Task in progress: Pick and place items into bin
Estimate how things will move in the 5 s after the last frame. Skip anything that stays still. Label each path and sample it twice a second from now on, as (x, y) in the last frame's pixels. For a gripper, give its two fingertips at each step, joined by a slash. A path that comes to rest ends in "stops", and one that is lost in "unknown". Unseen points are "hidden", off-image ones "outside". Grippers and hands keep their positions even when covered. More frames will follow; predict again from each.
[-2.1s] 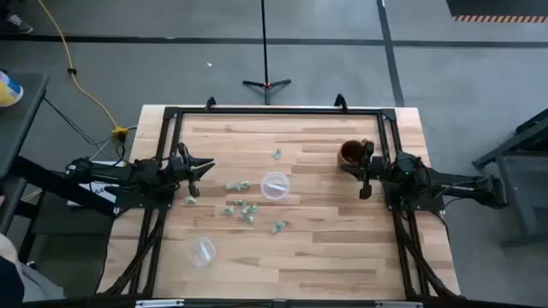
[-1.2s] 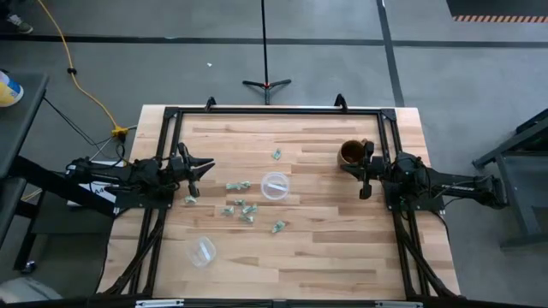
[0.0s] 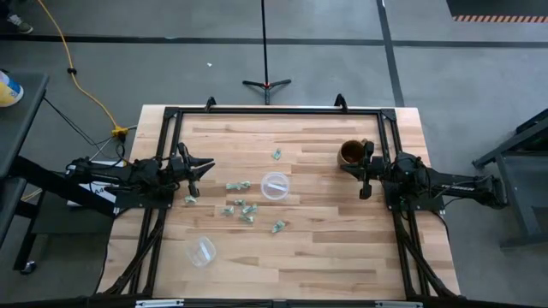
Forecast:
robot's right gripper: (340, 167)/(340, 167) (340, 167)/(340, 167) (340, 166)/(340, 166) (340, 164)/(340, 164) (340, 155)/(345, 142) (315, 132)/(322, 119) (281, 131)/(285, 118) (276, 151)/(277, 140) (276, 154)/(277, 143) stops

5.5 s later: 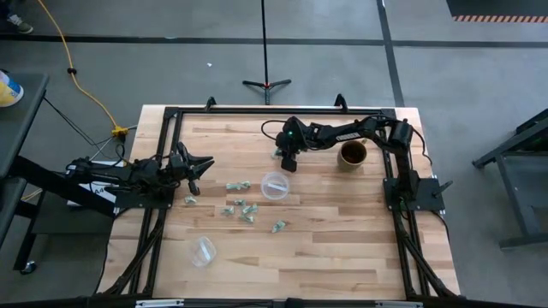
green wrapped candy 1: (277, 154) (270, 150) (274, 178) (277, 182) hidden (278, 185) (278, 185) (278, 185) hidden hidden hidden
robot's right gripper: (276, 153)/(276, 150) (270, 150)/(270, 149) (276, 173)/(276, 173) (276, 179)/(275, 174) (272, 207)/(268, 198) (273, 236)/(269, 229) (276, 230)/(272, 221) (277, 227)/(275, 223) (265, 212)/(265, 211) (274, 187)/(273, 185) (251, 209)/(245, 196)

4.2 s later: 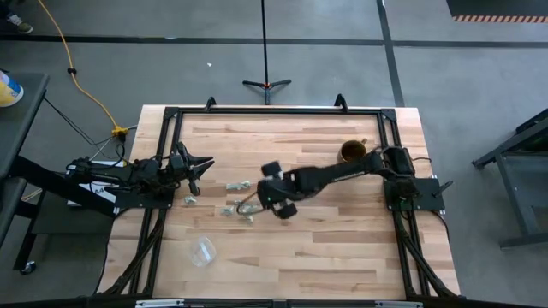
green wrapped candy 3: (249, 209) hidden hidden hidden hidden hidden hidden hidden hidden (277, 188) (277, 188)
robot's right gripper: (269, 191)/(269, 190) (270, 187)/(268, 180) (250, 213)/(244, 201) (252, 217)/(247, 207) (253, 212)/(251, 206) (250, 203)/(250, 203) (277, 186)/(277, 185) (280, 182)/(279, 176) (251, 208)/(247, 196) (244, 224)/(242, 212) (246, 224)/(246, 215)

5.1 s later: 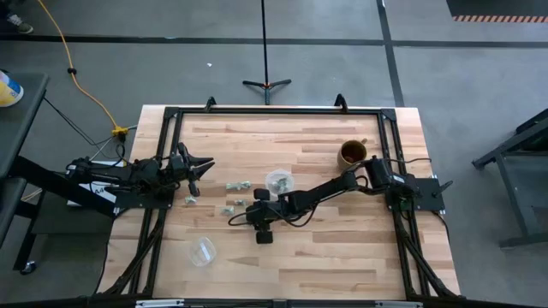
green wrapped candy 4: (246, 220) (245, 217) hidden hidden (277, 185) stops
robot's left gripper: (212, 158)/(214, 163) (212, 158)/(214, 163) (212, 158)/(214, 163) (212, 158)/(214, 163) (212, 158)/(214, 163) (212, 158)/(214, 163) (212, 158)/(214, 163) (215, 161)/(217, 169) (224, 175)/(224, 190) (203, 191)/(207, 203) (190, 194)/(196, 205)
robot's right gripper: (248, 223)/(247, 216) (245, 218)/(245, 218) (273, 186)/(273, 185) (277, 184)/(276, 177) (265, 168)/(265, 167) (308, 166)/(308, 165) (340, 160)/(340, 160) (341, 157)/(341, 156) (341, 159)/(341, 159) stops

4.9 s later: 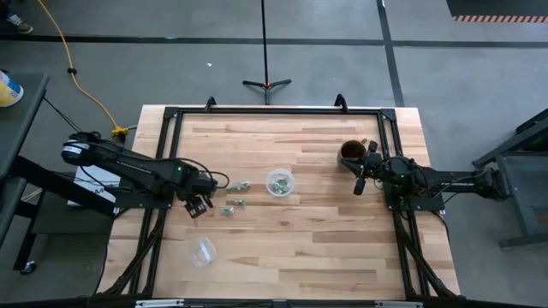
robot's left gripper: (189, 194)/(195, 205) (188, 194)/(194, 204) (190, 195)/(195, 206) (190, 198)/(193, 207) (198, 201)/(198, 202) (214, 222)/(214, 223) (208, 248)/(209, 249) (202, 233)/(206, 244) (230, 198)/(233, 212) (228, 200)/(229, 213) (228, 203)/(228, 214)

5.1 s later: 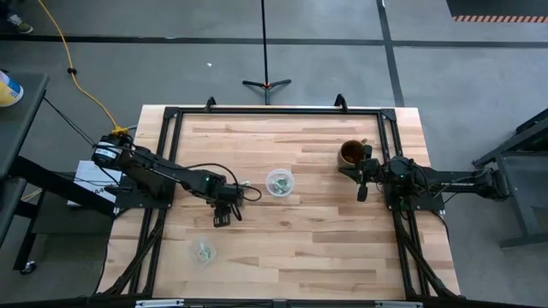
robot's left gripper: (227, 204)/(228, 213) (224, 211)/(224, 212) (210, 237)/(210, 238) (205, 239)/(207, 247) (244, 198)/(246, 211) (240, 193)/(242, 207) (239, 196)/(240, 208) (239, 199)/(240, 205) (239, 202)/(239, 203) (231, 227)/(231, 228) (207, 248)/(208, 250)

